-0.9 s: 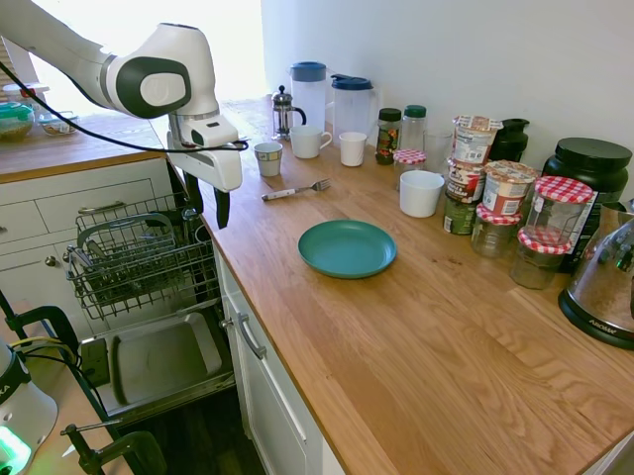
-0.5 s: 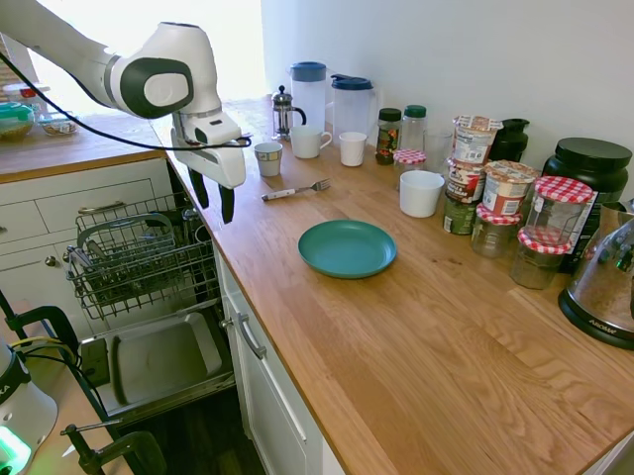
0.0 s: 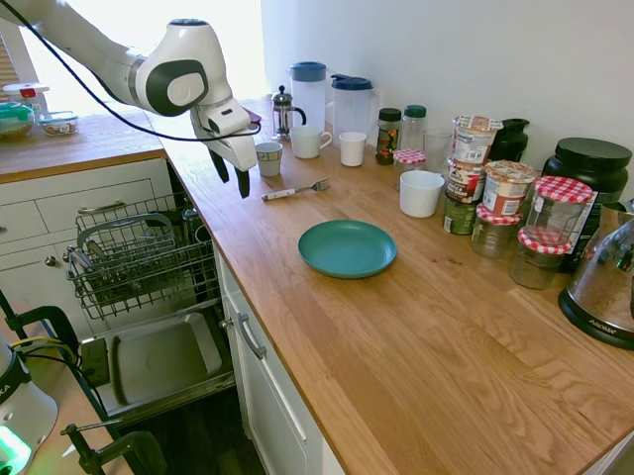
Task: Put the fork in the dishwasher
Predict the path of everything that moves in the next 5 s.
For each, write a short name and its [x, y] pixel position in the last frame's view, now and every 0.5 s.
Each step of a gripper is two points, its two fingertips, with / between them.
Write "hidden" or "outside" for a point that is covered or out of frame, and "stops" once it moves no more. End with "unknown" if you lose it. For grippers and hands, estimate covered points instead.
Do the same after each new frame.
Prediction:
white-handled fork: [295, 191] [295, 191] [295, 191] [295, 191] [295, 191] [295, 191] [295, 190] [284, 183] [272, 176] [250, 165] [209, 167]
gripper: [243, 197]/[225, 183] [261, 189]/[246, 177] [277, 195]/[265, 183] [284, 197]/[273, 185] [287, 199]/[276, 187] [285, 198]/[277, 188] [281, 195]/[276, 189] [279, 193]/[278, 192] [261, 171]/[261, 170] [243, 153]/[242, 152] [201, 144]/[199, 143]

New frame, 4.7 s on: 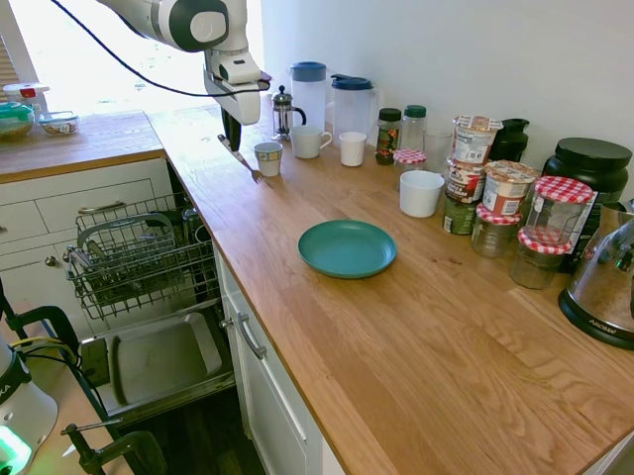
white-handled fork: [243, 161] [192, 170] [147, 179] [131, 192] [116, 206] [119, 215] [122, 224] [126, 227] [130, 230] [134, 234] [134, 234]
gripper: [236, 148]/[235, 147] [179, 148]/[178, 147] [141, 163]/[139, 162] [92, 171]/[91, 170] [110, 197]/[110, 196] [108, 207]/[107, 207] [116, 212]/[115, 212] [117, 219]/[116, 219] [126, 220]/[126, 220] stops

